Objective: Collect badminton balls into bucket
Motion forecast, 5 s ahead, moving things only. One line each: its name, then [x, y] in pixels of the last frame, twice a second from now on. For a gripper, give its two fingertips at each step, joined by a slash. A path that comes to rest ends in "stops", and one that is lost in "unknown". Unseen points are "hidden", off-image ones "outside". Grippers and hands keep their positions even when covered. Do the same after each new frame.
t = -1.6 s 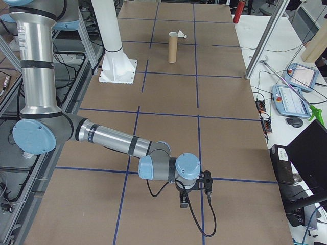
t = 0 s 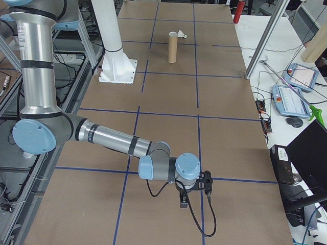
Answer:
white shuttlecock: [182, 35] [182, 35] [182, 35] [182, 35] [182, 35] [182, 35] [182, 35] [181, 35] [178, 34] [173, 32] [172, 26]
left gripper: outside outside outside [178, 22]/[184, 21] [178, 26]/[183, 24] [177, 30]/[183, 27] [178, 31]/[182, 29] [179, 31]/[181, 30] [176, 31]/[178, 30] [172, 29]/[173, 29] [171, 24]/[172, 24]

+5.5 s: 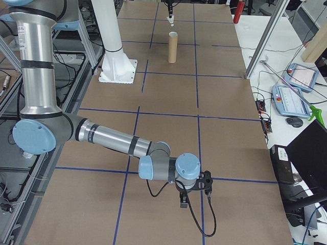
white shuttlecock: [171, 20] [174, 18] [178, 15] [179, 16] [176, 22] [174, 28] [174, 31] [173, 34] stops
left gripper: [170, 18]/[171, 18] [174, 15]/[175, 15] [178, 13]/[179, 13] [179, 14]/[180, 14] [177, 20]/[178, 20] [175, 27]/[176, 26] [182, 21]/[182, 20] [189, 15]/[189, 13] outside outside outside

